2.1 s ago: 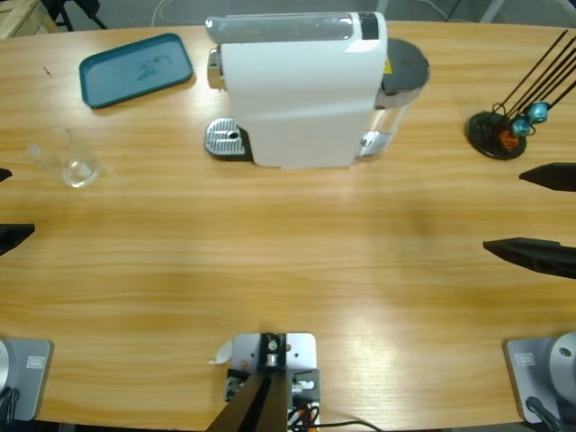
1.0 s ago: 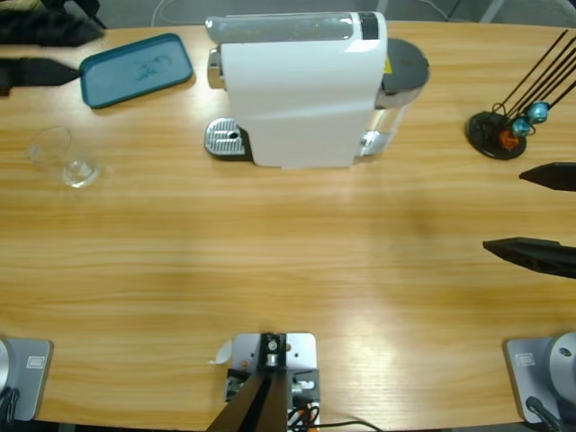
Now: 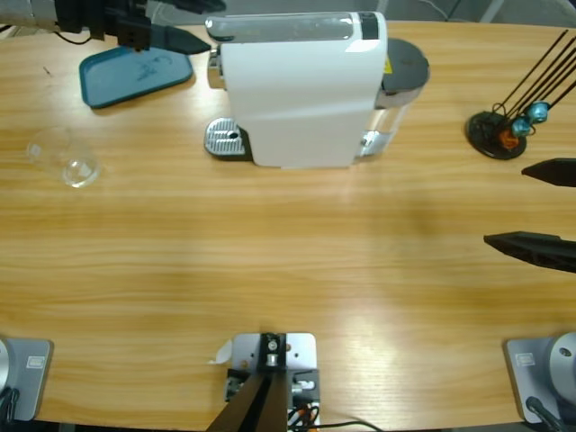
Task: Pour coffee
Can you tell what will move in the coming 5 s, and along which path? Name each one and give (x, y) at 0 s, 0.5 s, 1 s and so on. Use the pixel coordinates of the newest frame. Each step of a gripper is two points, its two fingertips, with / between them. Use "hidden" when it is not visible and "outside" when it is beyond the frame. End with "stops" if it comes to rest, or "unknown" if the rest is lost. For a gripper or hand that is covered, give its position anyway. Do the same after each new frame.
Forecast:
silver coffee machine lever: (279, 28) (279, 28) (305, 18) (342, 5) stops
left gripper: (226, 7)/(212, 48) (223, 27)/(214, 37) (224, 23)/(214, 33) outside (125, 70)/(158, 103) (107, 87)/(149, 121) (98, 99)/(143, 134) (98, 105)/(143, 139) (99, 111)/(144, 144) (99, 114)/(144, 146) (99, 118)/(143, 149)
right gripper: (521, 172)/(483, 239) (521, 171)/(483, 238) (535, 159)/(488, 211) (556, 127)/(503, 159) (566, 98)/(523, 120) (541, 105)/(516, 117) (527, 111)/(513, 117) (531, 111)/(518, 117) (533, 109)/(522, 113) outside outside

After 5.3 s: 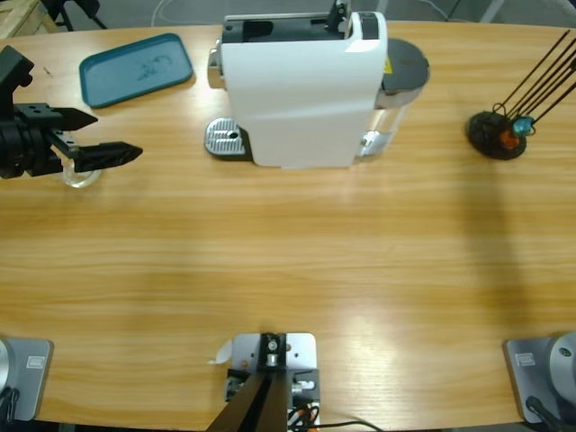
blue coffee capsule: hidden hidden (238, 22) (242, 22) (247, 23) (252, 24) (254, 25) (256, 26) hidden hidden hidden
left gripper: (99, 120)/(143, 150) (93, 108)/(138, 143) (87, 96)/(133, 136) (84, 97)/(131, 137) (82, 102)/(130, 141) (80, 106)/(128, 145) (79, 112)/(126, 151) (78, 119)/(125, 157) (78, 122)/(125, 160) (82, 122)/(129, 160) (84, 125)/(131, 162)
right gripper: outside outside (252, 22)/(245, 40) (254, 21)/(247, 39) (256, 21)/(250, 39) (259, 20)/(252, 39) (249, 15)/(253, 31) (236, 8)/(252, 20) (244, 2)/(262, 12) (338, 6)/(340, 31) outside

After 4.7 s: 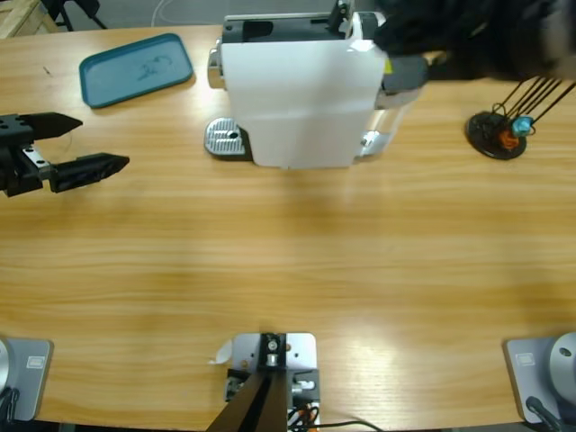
silver coffee machine lever: (345, 5) (336, 5) (327, 5) (311, 11) (284, 26) (279, 28) stops
clear glass cup: (64, 158) (64, 158) (64, 158) (64, 158) (64, 158) (64, 158) (64, 158) (64, 158) (64, 158) (81, 155) (112, 151)
left gripper: (84, 122)/(131, 159) (85, 126)/(131, 164) (86, 130)/(131, 169) (86, 133)/(131, 172) (86, 135)/(131, 173) (40, 126)/(77, 139) (23, 135)/(50, 133) (37, 145)/(62, 143) (53, 148)/(80, 146) (68, 145)/(103, 148) (92, 131)/(131, 156)
right gripper: (378, 7)/(373, 40) outside outside outside (241, 25)/(236, 34) (290, 79)/(266, 88) (349, 132)/(317, 141) (356, 143)/(327, 154) (349, 145)/(321, 157) (352, 153)/(324, 164) (366, 169)/(339, 177)

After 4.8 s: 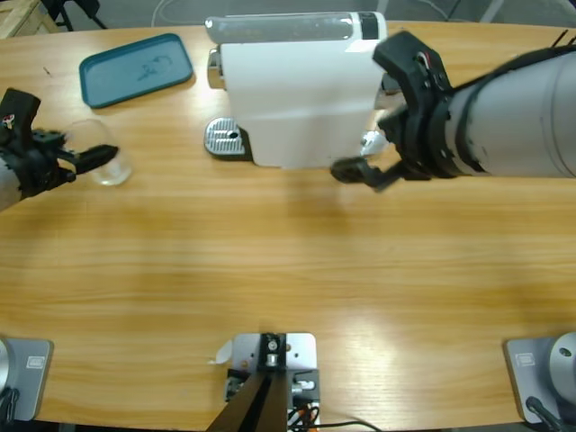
clear glass cup: (97, 152) (133, 149) (182, 113) (204, 117) (214, 116) stops
left gripper: (76, 141)/(119, 149) (117, 116)/(149, 165) (174, 83)/(193, 126) (198, 85)/(215, 129) (208, 83)/(224, 126) (201, 81)/(215, 128) (79, 121)/(116, 164) (78, 145)/(116, 189) (84, 130)/(123, 174) stops
right gripper: (357, 161)/(329, 171) (380, 181)/(353, 186) (401, 187)/(376, 193) (398, 184)/(372, 189) (396, 183)/(370, 188) (397, 182)/(371, 187) (396, 43)/(385, 51) outside (372, 0)/(365, 4) (370, 8)/(364, 12) outside

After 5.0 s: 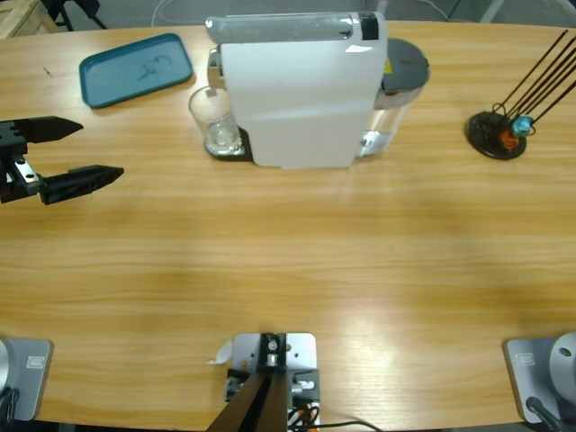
left gripper: (84, 126)/(125, 170) (88, 129)/(128, 172) (90, 132)/(130, 174) (95, 140)/(135, 180) (96, 130)/(136, 171) (96, 115)/(138, 156) (106, 115)/(147, 155) (110, 114)/(150, 155) (111, 114)/(150, 155) (109, 114)/(149, 153) (107, 114)/(147, 151)
right gripper: outside outside outside outside (471, 146)/(428, 182) (477, 169)/(433, 211) (479, 168)/(434, 208) (480, 166)/(433, 204) (478, 167)/(431, 204) (477, 169)/(430, 207) (476, 170)/(428, 209)

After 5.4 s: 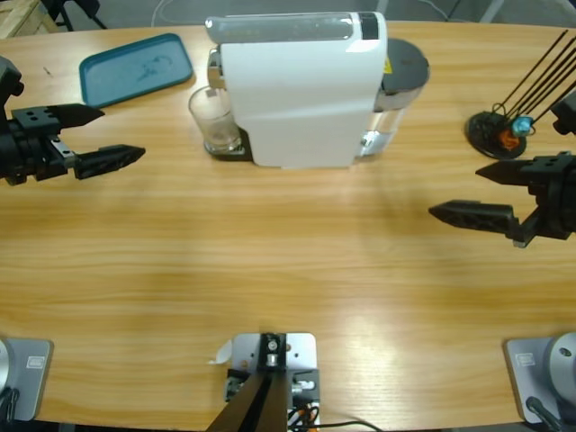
clear glass cup: (215, 121) (215, 121) (215, 121) (215, 121) (215, 121) (215, 121) (215, 121) (211, 121) (205, 122) (198, 122) (106, 41)
left gripper: (105, 113)/(146, 149) (105, 113)/(146, 149) (104, 114)/(146, 148) (108, 114)/(149, 150) (145, 102)/(176, 141) (177, 89)/(203, 128) (195, 86)/(220, 125) (199, 88)/(223, 125) (196, 88)/(221, 123) (193, 89)/(218, 121) (92, 0)/(123, 26)
right gripper: (475, 172)/(428, 211) (475, 172)/(428, 210) (475, 173)/(428, 210) (475, 173)/(428, 210) (475, 173)/(427, 210) (471, 177)/(424, 213) (468, 180)/(421, 215) stops

